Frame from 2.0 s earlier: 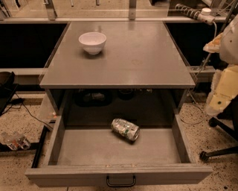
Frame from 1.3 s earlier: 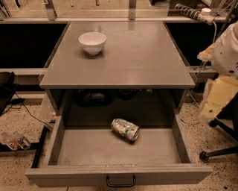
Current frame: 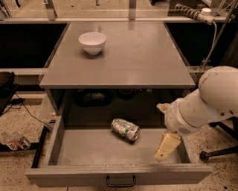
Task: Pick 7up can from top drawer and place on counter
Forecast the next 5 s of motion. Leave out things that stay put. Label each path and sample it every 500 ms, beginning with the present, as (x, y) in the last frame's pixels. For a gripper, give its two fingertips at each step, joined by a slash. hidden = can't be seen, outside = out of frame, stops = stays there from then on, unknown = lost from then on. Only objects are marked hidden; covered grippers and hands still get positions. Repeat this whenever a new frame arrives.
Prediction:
white gripper with yellow fingers: (157, 160)/(157, 106) (149, 155)/(153, 105) (143, 144)/(152, 100) (138, 142)/(150, 104) (132, 146)/(145, 110) (127, 149)/(139, 114) (123, 147)/(135, 112) (122, 143)/(131, 115) (123, 140)/(130, 117) (123, 136)/(128, 120) (125, 133)/(130, 117)

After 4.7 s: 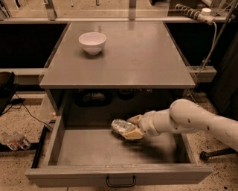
silver and green 7up can: (125, 129) (129, 124) (132, 120) (138, 112) (147, 98) (152, 85) (151, 70) (147, 59) (141, 55) stops
white gripper with yellow fingers: (123, 135)/(128, 121) (126, 131)/(131, 116) (130, 127)/(135, 111) (135, 120)/(140, 103) (144, 107)/(149, 88) (149, 93)/(155, 74) (149, 78)/(155, 59) (145, 66)/(152, 48) (139, 61)/(145, 44) stops

